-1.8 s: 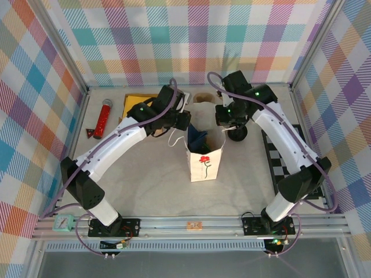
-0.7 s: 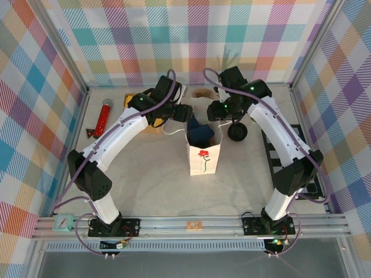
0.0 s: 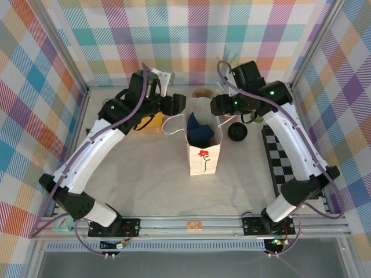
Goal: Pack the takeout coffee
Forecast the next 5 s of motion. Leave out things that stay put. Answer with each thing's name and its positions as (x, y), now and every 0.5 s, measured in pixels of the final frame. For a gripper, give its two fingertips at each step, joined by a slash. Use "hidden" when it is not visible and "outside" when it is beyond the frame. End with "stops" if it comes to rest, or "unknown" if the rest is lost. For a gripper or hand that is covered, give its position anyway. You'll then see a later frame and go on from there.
robot's left gripper: (167, 95)/(182, 99) (159, 94)/(176, 99) (152, 95)/(169, 99) (144, 96)/(162, 100) (137, 99)/(156, 102) (134, 103)/(156, 107) (128, 106)/(153, 109) (124, 110)/(150, 112) (124, 112)/(149, 114) (124, 113)/(148, 115) (125, 115)/(149, 117)
robot's right gripper: (215, 108)/(231, 106) (218, 108)/(235, 106) (222, 108)/(240, 105) (227, 107)/(248, 104) (232, 107)/(254, 103) (232, 110)/(257, 104) (234, 114)/(259, 107) (237, 112)/(263, 105) (237, 114)/(263, 107) stops

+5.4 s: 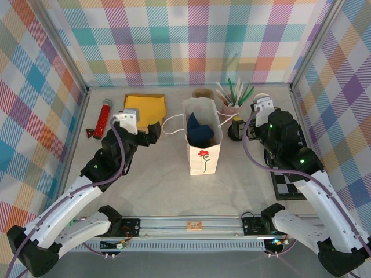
robot's left gripper: (131, 117)/(155, 120) (148, 114)/(170, 120) (151, 115)/(172, 122) (154, 116)/(175, 122) (154, 116)/(175, 123) (154, 116)/(175, 123) (152, 116)/(173, 122) (132, 123)/(155, 127) (119, 132)/(143, 131) (111, 141)/(135, 138) (108, 149)/(131, 145)
robot's right gripper: (238, 117)/(263, 110) (215, 127)/(236, 116) (208, 132)/(230, 126) (203, 137)/(225, 131) (203, 138)/(225, 132) (203, 138)/(225, 132) (206, 131)/(229, 125) (234, 129)/(259, 123) (242, 134)/(267, 129) (243, 144)/(266, 140) (243, 151)/(266, 148)

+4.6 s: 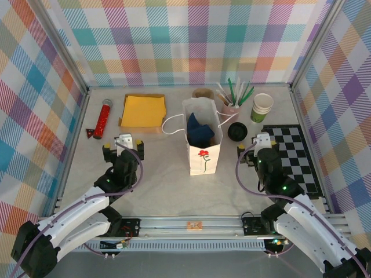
robot's left gripper: (110, 143)/(134, 141) (108, 150)/(131, 146) (104, 156)/(127, 151) (101, 156)/(124, 149) (101, 154)/(123, 148) (101, 152)/(123, 145) (101, 150)/(122, 143) (102, 148)/(123, 141) (104, 147)/(125, 140) (106, 145)/(126, 139) (111, 143)/(132, 138)
robot's right gripper: (243, 145)/(267, 142) (243, 152)/(265, 149) (244, 155)/(266, 152) (247, 152)/(269, 151) (247, 151)/(269, 150) (246, 147)/(268, 146) (248, 142)/(269, 142) (249, 140)/(270, 140) (249, 136)/(270, 137) (246, 137)/(267, 137) (244, 134)/(265, 133)

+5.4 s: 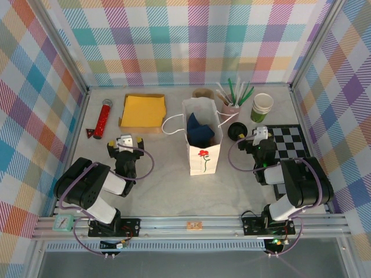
robot's left gripper: (114, 141)/(135, 138) (115, 134)/(136, 133) (118, 139)/(138, 138) (118, 136)/(137, 135) (120, 137)/(139, 136) stops

